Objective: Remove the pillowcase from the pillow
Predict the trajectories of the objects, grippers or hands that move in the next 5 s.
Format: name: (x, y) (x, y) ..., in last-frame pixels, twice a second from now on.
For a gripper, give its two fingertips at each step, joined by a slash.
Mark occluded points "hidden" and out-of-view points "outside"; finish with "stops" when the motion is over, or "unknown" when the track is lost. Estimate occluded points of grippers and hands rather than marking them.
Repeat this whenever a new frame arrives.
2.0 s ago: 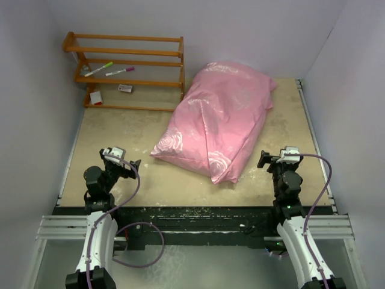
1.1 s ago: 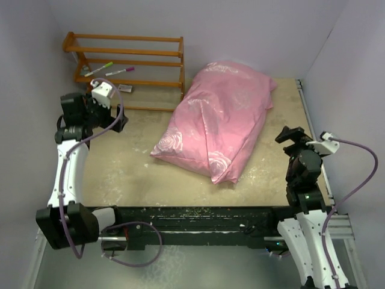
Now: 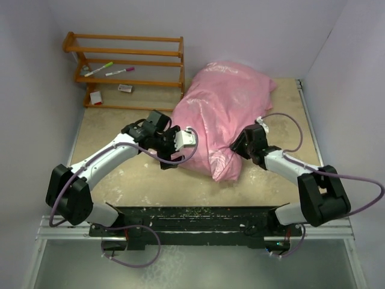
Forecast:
pink rose-patterned pillowcase: (218, 119) (212, 130) (207, 134) (201, 136) (191, 131) (178, 119) (162, 134) (163, 132) (174, 116) (171, 111) (167, 100)
robot's left gripper: (175, 147)/(177, 167) (146, 130)/(154, 151) (162, 142)/(166, 163) (183, 152)/(183, 172) (165, 145)/(169, 165) (168, 110)/(177, 134) (169, 134)/(177, 157) (160, 128)/(170, 154) (165, 134)/(176, 158) (174, 131)/(188, 147) (159, 119)/(159, 119)
robot's right gripper: (230, 147)/(236, 150) (171, 159)/(184, 161) (233, 121)/(247, 134) (255, 132)/(267, 147) (234, 132)/(236, 134) (201, 91)/(201, 91) (177, 107)/(177, 107) (186, 99)/(187, 100) (180, 77)/(181, 77) (170, 72)/(170, 72) (172, 72)/(173, 72)

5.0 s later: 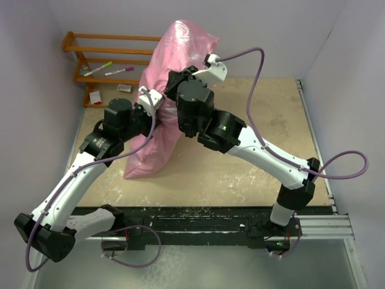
pink rose-patterned pillowcase: (167, 100) (167, 127) (159, 156) (156, 149) (159, 150) (153, 153) (169, 136) (179, 125) (169, 114) (166, 113) (157, 116)
robot's left gripper: (161, 119)/(161, 119) (151, 113)/(151, 113) (149, 101)/(149, 101) (143, 95)/(143, 95) (139, 87)/(139, 87) (141, 86)/(141, 86) (140, 87)/(146, 93) (130, 88)/(150, 112) (82, 64)/(117, 83) (144, 89)/(156, 122) (140, 95)/(151, 124)
robot's right gripper: (172, 72)/(173, 72) (212, 94)/(226, 97) (219, 150)/(238, 143) (187, 181)/(201, 161) (193, 182)/(204, 156) (168, 208)/(175, 180) (189, 147)/(189, 147) (204, 96)/(204, 95) (192, 76)/(193, 76) (174, 72)/(174, 72) (149, 85)/(150, 85)

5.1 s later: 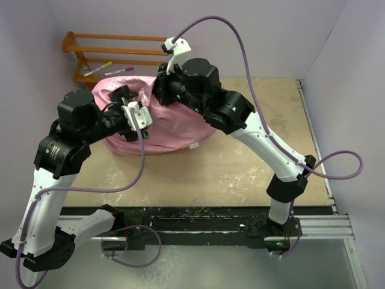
pink rose-patterned pillowcase: (156, 117) (161, 118) (156, 122) (152, 119) (147, 105) (168, 108) (172, 108) (172, 110) (167, 115) (162, 117) (154, 119)
white pillow with yellow band: hidden hidden (156, 128) (152, 125) (149, 112) (170, 115) (175, 114) (176, 116) (172, 121) (166, 124) (157, 126)
robot's left gripper: (139, 94)/(151, 121) (147, 100)/(147, 100) (140, 80)/(140, 80) (139, 78)/(139, 78) (130, 64)/(130, 64) (107, 42)/(136, 69) (81, 63)/(118, 93) (147, 105)/(155, 133) (140, 94)/(151, 113) (136, 76)/(136, 76) (125, 52)/(125, 52)
robot's right gripper: (149, 86)/(149, 85) (171, 91)/(185, 84) (198, 151)/(214, 136) (177, 159)/(189, 140) (171, 117)/(172, 117) (190, 81)/(190, 80) (194, 78)/(195, 78) (177, 85)/(177, 85) (168, 92)/(168, 91) (173, 98)/(173, 98) (169, 93)/(178, 91)

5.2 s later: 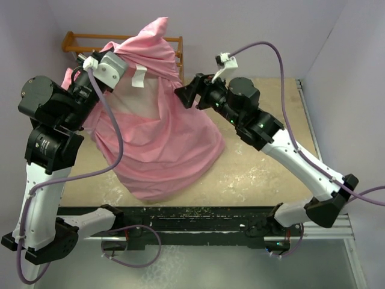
pink rose-patterned pillowcase: (150, 120) (153, 121) (159, 123) (164, 120) (160, 112) (145, 103) (147, 106) (152, 109) (166, 114) (169, 117) (168, 119)
white pillow with yellow band: (153, 128) (155, 127) (160, 125) (166, 123) (162, 117) (150, 108) (153, 111) (158, 113) (169, 119) (171, 121) (169, 123)
robot's left gripper: (119, 44)/(119, 44) (126, 47)/(126, 47) (135, 53)/(135, 53) (145, 59)/(145, 59) (148, 49)/(148, 49) (148, 54)/(148, 54) (157, 63)/(157, 63) (160, 66)/(160, 66) (159, 66)/(159, 66) (147, 55)/(147, 55) (134, 39)/(134, 39)
robot's right gripper: (176, 89)/(193, 86) (150, 114)/(166, 98) (140, 105)/(158, 89) (164, 100)/(187, 87) (147, 86)/(173, 74) (133, 84)/(158, 73) (128, 85)/(155, 83) (133, 71)/(159, 79) (166, 88)/(166, 88) (178, 100)/(178, 101) (163, 113)/(163, 113)

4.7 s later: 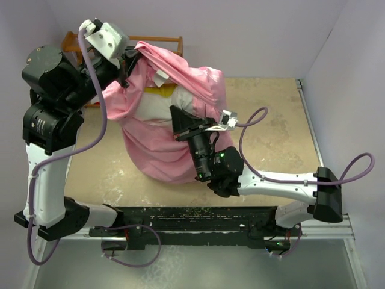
pink rose-patterned pillowcase: (168, 118) (168, 120) (170, 124) (147, 126) (137, 133) (142, 141) (147, 150) (147, 154) (138, 154) (152, 153) (163, 146)
white pillow with yellow band: (170, 122) (168, 124) (171, 124) (147, 128) (137, 133) (146, 139) (154, 145) (153, 148) (143, 150) (158, 145) (170, 134)
robot's left gripper: (143, 47)/(143, 47) (136, 43)/(136, 43) (145, 55)/(159, 72) (146, 59)/(158, 76) (161, 58)/(170, 74) (177, 78)/(182, 86) (156, 66)/(173, 82) (162, 57)/(176, 82) (159, 58)/(174, 80) (145, 63)/(166, 77) (88, 31)/(123, 53)
robot's right gripper: (173, 106)/(173, 106) (166, 114)/(166, 114) (176, 108)/(176, 108) (134, 119)/(134, 119) (109, 144)/(109, 144) (119, 153)/(119, 153) (176, 147)/(176, 147) (142, 144)/(142, 144) (119, 154)/(119, 154) (161, 143)/(161, 142) (178, 103)/(178, 103)

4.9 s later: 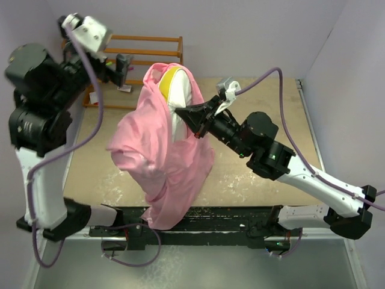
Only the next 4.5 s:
pink rose-patterned pillowcase: (162, 148) (166, 132) (170, 112) (170, 106) (183, 117) (179, 128) (183, 134) (202, 148) (197, 138) (192, 128)
white pillow with yellow band: (170, 136) (172, 121) (176, 103) (174, 98) (184, 110) (182, 119) (185, 123) (202, 134) (197, 124) (192, 113)
robot's left gripper: (101, 32)/(133, 54) (109, 33)/(139, 60) (138, 61)/(157, 89) (138, 63)/(153, 86) (130, 51)/(146, 69) (118, 46)/(124, 50) (119, 46)/(125, 50) (136, 102)/(139, 104) (133, 104)/(149, 122) (119, 73)/(141, 99)
robot's right gripper: (177, 107)/(177, 107) (174, 81)/(175, 81) (173, 64)/(173, 64) (170, 65)/(171, 65) (177, 69)/(178, 69) (184, 83)/(184, 83) (199, 99)/(199, 99) (218, 96)/(218, 96) (215, 79)/(215, 79) (208, 73)/(208, 73)

